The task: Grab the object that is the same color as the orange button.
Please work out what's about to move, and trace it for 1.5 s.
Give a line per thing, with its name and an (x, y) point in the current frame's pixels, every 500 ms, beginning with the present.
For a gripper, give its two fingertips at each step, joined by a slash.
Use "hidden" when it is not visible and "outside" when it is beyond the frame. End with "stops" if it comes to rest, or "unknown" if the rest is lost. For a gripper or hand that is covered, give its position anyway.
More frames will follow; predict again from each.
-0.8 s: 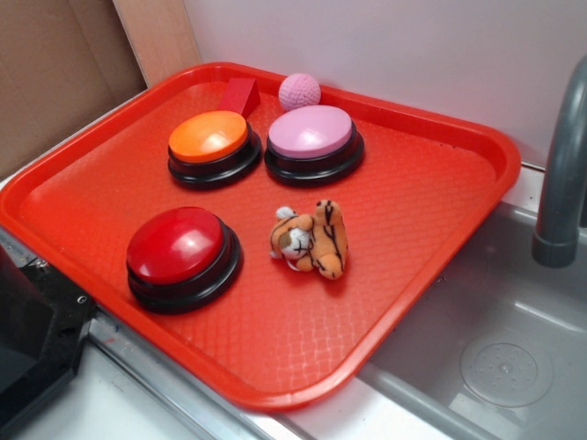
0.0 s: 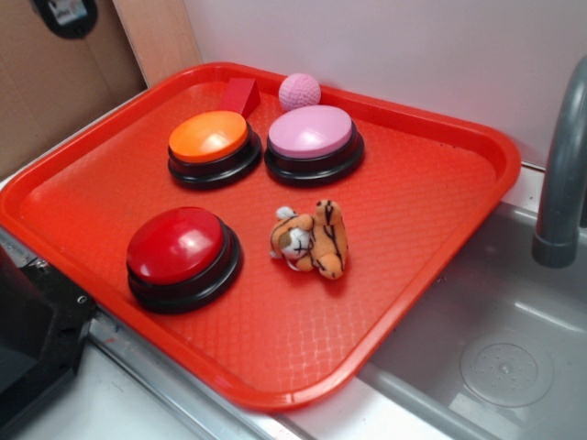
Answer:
robot's right gripper: (77, 15)/(101, 41) (203, 111)/(210, 152) (283, 189)/(290, 240) (317, 246)/(321, 301)

